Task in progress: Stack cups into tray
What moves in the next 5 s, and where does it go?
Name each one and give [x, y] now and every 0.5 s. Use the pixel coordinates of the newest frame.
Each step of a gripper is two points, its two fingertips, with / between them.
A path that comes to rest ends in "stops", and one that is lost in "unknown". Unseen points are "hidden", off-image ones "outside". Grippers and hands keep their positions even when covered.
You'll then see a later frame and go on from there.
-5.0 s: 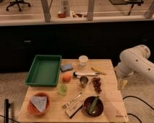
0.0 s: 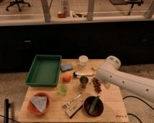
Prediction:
robot's right gripper: [107, 88]/[93, 76] [107, 88]/[93, 76] [104, 86]/[90, 75] [100, 84]/[84, 76] [97, 83]/[81, 77] [95, 82]/[79, 78] [93, 83]/[77, 79] [91, 83]/[77, 80] [86, 82]/[82, 81] [84, 82]/[83, 82] [83, 81]/[82, 81]

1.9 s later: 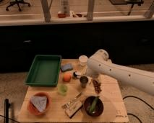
metal cup: [84, 82] [84, 82] [84, 82] [84, 82] [84, 81] [83, 81] [83, 81] [82, 81] [81, 82] [80, 82] [79, 83]
robot's right gripper: [98, 83]/[82, 77] [95, 82]/[80, 77] [93, 82]/[77, 79] [92, 83]/[77, 80] [87, 83]/[81, 81] [84, 82]/[83, 82] [83, 81]/[82, 81] [82, 80]/[81, 80] [81, 80]/[80, 80] [81, 81]/[80, 81] [78, 81]/[77, 81]

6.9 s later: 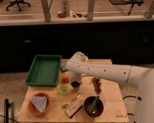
metal cup: [76, 85] [74, 85] [71, 85] [67, 84] [63, 83] [62, 84] [62, 85] [62, 86] [62, 89] stops
robot's right gripper: [77, 85]/[71, 85] [73, 85]/[72, 85] [70, 84]/[69, 84] [66, 83]/[65, 83] [61, 83]/[60, 83] [60, 84]/[59, 84] [63, 85]/[57, 86] [68, 85]/[52, 87] [69, 85]/[51, 88] [69, 85]/[52, 88] [70, 86]/[53, 88]

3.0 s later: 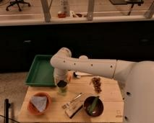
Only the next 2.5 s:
metal cup: [62, 85] [62, 86] [62, 89] stops
robot's right gripper: [63, 85]/[57, 86] [68, 85]/[52, 87] [69, 85]/[51, 88] [69, 85]/[52, 88] [70, 86]/[53, 88] [70, 88]/[54, 90]

